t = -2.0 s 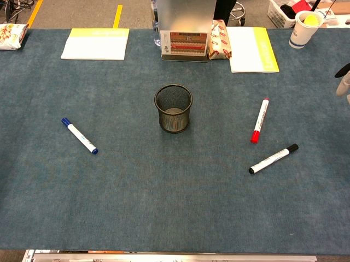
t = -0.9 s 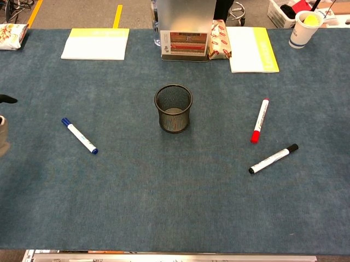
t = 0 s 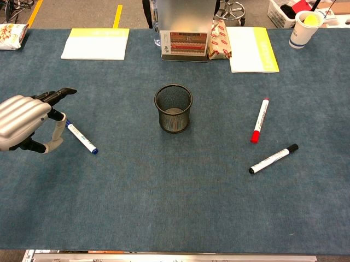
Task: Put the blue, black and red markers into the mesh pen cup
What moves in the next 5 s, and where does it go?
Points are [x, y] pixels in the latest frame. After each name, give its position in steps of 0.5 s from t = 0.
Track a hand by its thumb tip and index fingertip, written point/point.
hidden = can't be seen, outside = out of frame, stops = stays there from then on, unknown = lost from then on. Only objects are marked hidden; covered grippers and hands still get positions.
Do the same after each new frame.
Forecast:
blue-capped white marker: [80, 136] [80, 136] [80, 136] [80, 136] [80, 136] [80, 136] [80, 136] [79, 137] [77, 139] [76, 138] [72, 114]
left five-fingered robot hand: [61, 140]/[55, 139] [67, 149]/[86, 111] [78, 150]/[97, 121] [83, 149]/[100, 128] [83, 148]/[97, 131] [82, 149]/[94, 135] [81, 148]/[91, 137] [80, 148]/[89, 139] [80, 149]/[86, 141] [81, 148]/[86, 141] [81, 125]/[86, 117]

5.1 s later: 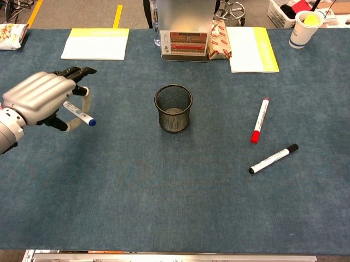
blue-capped white marker: [72, 109] [86, 86] [123, 74] [147, 69] [173, 74] [186, 83] [184, 93] [177, 102] [167, 109] stops
left five-fingered robot hand: [81, 120]/[85, 111] [92, 90]/[94, 78] [125, 75]/[127, 63] [149, 68]/[150, 58] [176, 73]/[175, 62] [189, 80]/[188, 68] [185, 87]/[185, 72] [160, 92]/[167, 67] [93, 94]/[105, 64] outside outside
right five-fingered robot hand: outside outside outside outside outside outside outside outside outside [333, 117]/[326, 96] [310, 140]/[297, 120]

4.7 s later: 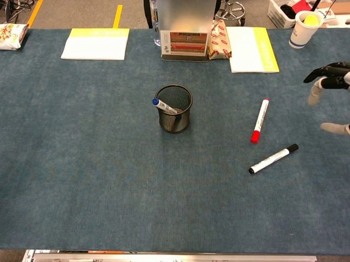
right five-fingered robot hand: [322, 126]/[311, 104] [302, 150]/[288, 132] [294, 159]/[274, 139] [286, 168]/[261, 146] [278, 172]/[255, 152] [271, 174]/[254, 159] [268, 173]/[253, 161] [265, 172]/[252, 162] [264, 172]/[253, 163] [264, 172]/[255, 165] [262, 171]/[256, 166]

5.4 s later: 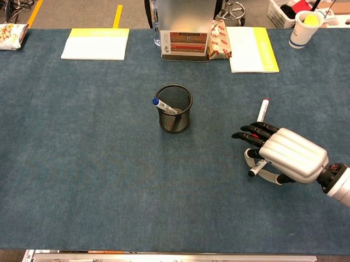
black-capped white marker: [267, 157] [251, 142] [221, 131] [195, 117] [181, 101] [172, 97] [172, 94] [170, 105] [175, 106] [180, 102] [180, 102]
right five-fingered robot hand: [258, 171]/[252, 165] [243, 158]/[236, 150] [215, 142]/[210, 134] [191, 124]/[185, 113] [181, 104]/[177, 93] [171, 97]/[166, 85] [170, 93]/[167, 82] [176, 107]/[169, 56] [187, 115]/[166, 47] [219, 116]/[188, 68] [256, 119]/[226, 93]

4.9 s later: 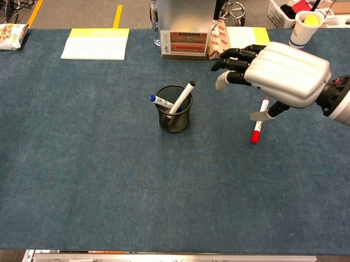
right five-fingered robot hand: [251, 117]/[219, 88] [278, 126]/[256, 109] [281, 132]/[264, 121] [273, 141]/[258, 132] [267, 141]/[252, 134] [269, 141]/[254, 133] [266, 142]/[248, 133] [268, 141]/[248, 131] [266, 142]/[246, 132] [264, 142]/[247, 134] [262, 142]/[251, 136]

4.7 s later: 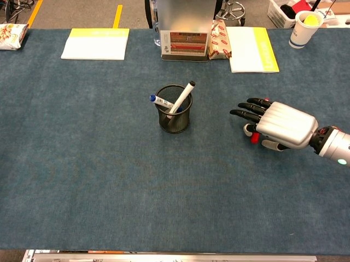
red-capped white marker: [260, 121] [262, 122] [264, 122] [256, 118] [241, 106] [220, 93] [188, 88] [183, 87] [184, 98] [182, 104] [181, 106]
right five-fingered robot hand: [262, 142]/[249, 135] [262, 142]/[252, 136] [261, 142]/[254, 137] [254, 137]/[248, 131] [239, 122]/[234, 113] [220, 102]/[216, 91] [189, 92]/[187, 80] [185, 85]/[184, 73] [193, 95]/[191, 83] [210, 110]/[194, 59] [262, 108]/[232, 52]

